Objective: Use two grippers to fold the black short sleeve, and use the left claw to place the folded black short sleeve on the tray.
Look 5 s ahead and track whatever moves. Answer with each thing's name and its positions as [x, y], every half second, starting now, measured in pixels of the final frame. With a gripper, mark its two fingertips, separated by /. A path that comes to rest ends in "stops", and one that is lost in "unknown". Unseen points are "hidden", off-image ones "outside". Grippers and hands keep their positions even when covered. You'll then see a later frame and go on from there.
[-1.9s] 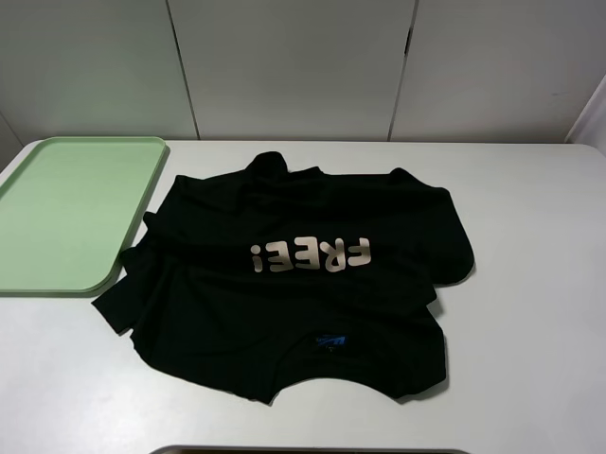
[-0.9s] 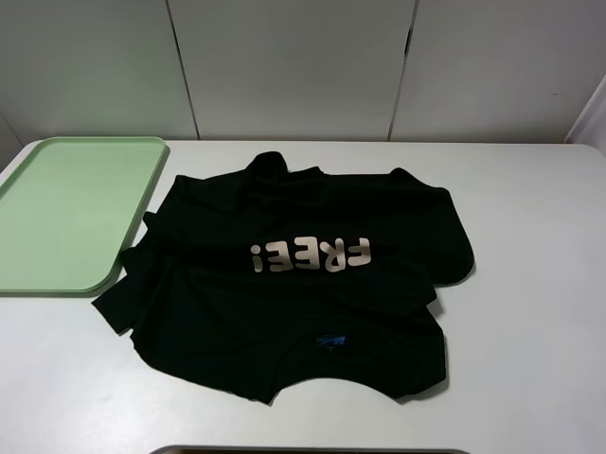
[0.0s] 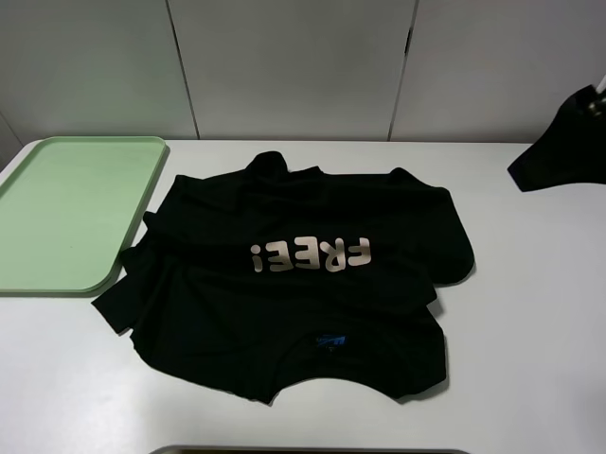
left gripper: outside [70, 221]/[51, 232] [86, 229]/[64, 237] [110, 247]/[92, 255] [124, 258]/[107, 264] [128, 264]/[110, 272] [135, 264]/[116, 274] [145, 257]/[126, 269] [165, 258]/[149, 270] [169, 262]/[159, 269] [161, 264]/[157, 267]
right gripper: [510, 172]/[521, 188] [458, 198]/[468, 210] [453, 222]/[463, 233] [439, 256]/[449, 266] [433, 276]/[442, 286] [431, 282]/[440, 291] [430, 284]/[438, 294] [428, 283]/[436, 293] [427, 282]/[436, 291] [427, 280]/[435, 287] [430, 278]/[434, 282]

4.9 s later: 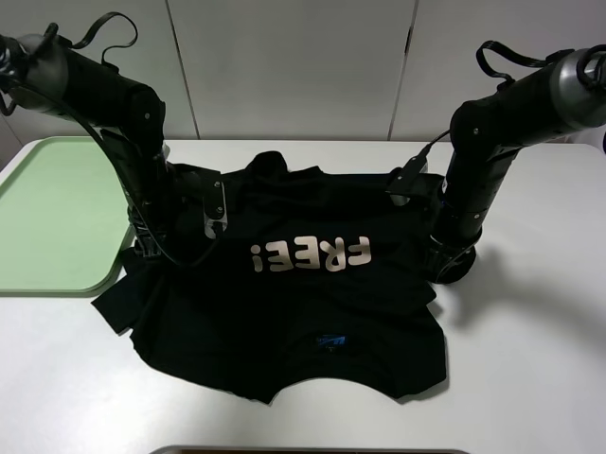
black short-sleeve shirt: [292, 271] [292, 271] [292, 271] [293, 271] [297, 258] [318, 205] [346, 153] [354, 168] [354, 180] [328, 184] [294, 202]
left gripper: [161, 264]/[157, 267] [162, 263]/[159, 266] [164, 262]/[160, 265] [167, 254]/[163, 257] [175, 214]/[171, 217] [163, 144]/[158, 148] [144, 83]/[139, 88] outside outside [123, 149]/[117, 153] [121, 148]/[116, 151]
right gripper: [430, 278]/[434, 282] [432, 276]/[435, 280] [433, 275]/[437, 278] [436, 266]/[440, 269] [446, 220]/[450, 224] [472, 155]/[476, 159] outside outside outside outside [433, 139]/[437, 142]

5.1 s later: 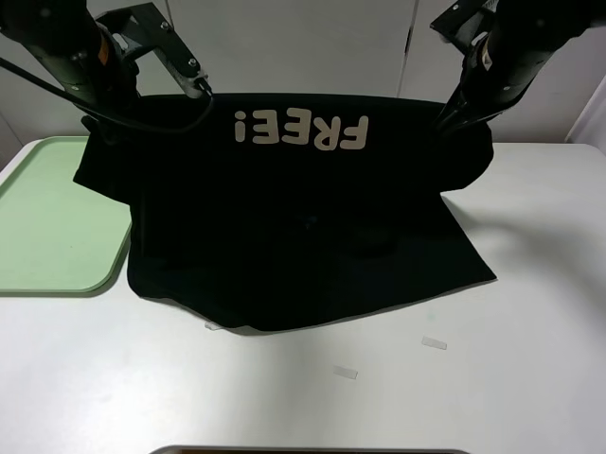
black short-sleeve shirt: [289, 204] [297, 227] [305, 248] [307, 260] [308, 267] [302, 270] stops
left gripper: [121, 148]/[116, 150] [135, 199]/[130, 202] [139, 248]/[135, 251] [122, 286]/[118, 290] [125, 299]/[124, 307] [114, 262]/[128, 285] [93, 135]/[119, 155] [76, 33]/[112, 51] outside outside outside
right gripper: [433, 139]/[437, 142] [437, 164]/[441, 167] [442, 191]/[446, 194] [450, 221]/[459, 224] [465, 251]/[498, 251] [477, 265]/[527, 236] [470, 176]/[536, 154] [476, 88]/[552, 70] [516, 25]/[587, 0] outside outside

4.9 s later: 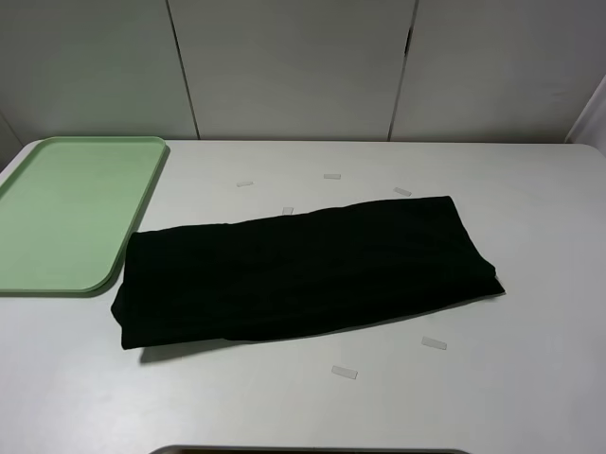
right gripper: outside outside outside outside outside outside [444, 95]/[518, 92] [441, 137]/[504, 141] [437, 193]/[485, 206] [445, 209]/[483, 224] [454, 224]/[482, 241]

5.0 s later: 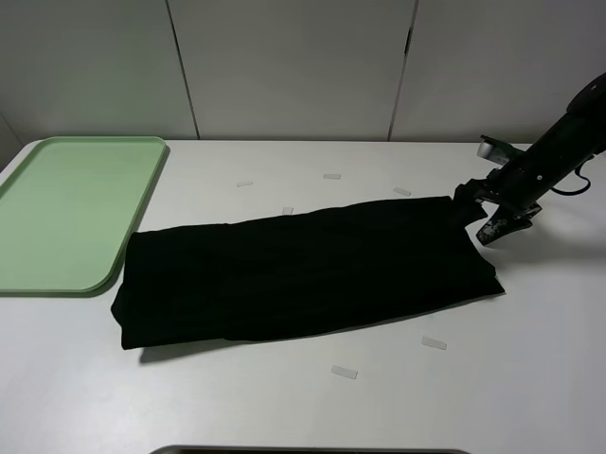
black short-sleeve shirt: [302, 270] [301, 270] [302, 270] [304, 270] [367, 258] [414, 247] [407, 244] [366, 254] [352, 256] [356, 249] [332, 258]
right gripper: [454, 224]/[482, 241] [432, 224]/[458, 236] [429, 226]/[448, 234] [440, 231]/[448, 235] [490, 223]/[495, 225] [520, 210]/[526, 210] [496, 197]/[502, 197] [453, 212]/[459, 212] [437, 212]/[442, 212] [435, 185]/[440, 185] [400, 200]/[405, 200]

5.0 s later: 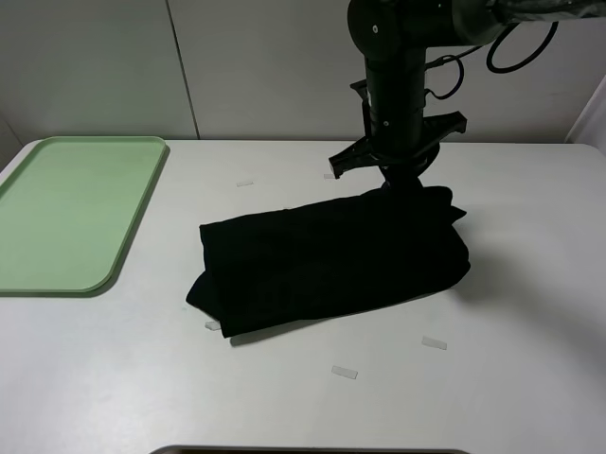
black short-sleeve shirt: [332, 258] [325, 260] [320, 260] stops
right gripper: [400, 200]/[405, 200] [372, 216]/[380, 215] [329, 221]/[369, 215] [328, 212]/[371, 195] [373, 174]/[419, 149] [401, 171]/[453, 148] [390, 187]/[444, 170] [353, 185]/[410, 169] [316, 187]/[372, 166] [364, 201]/[418, 177] [362, 206]/[414, 186]

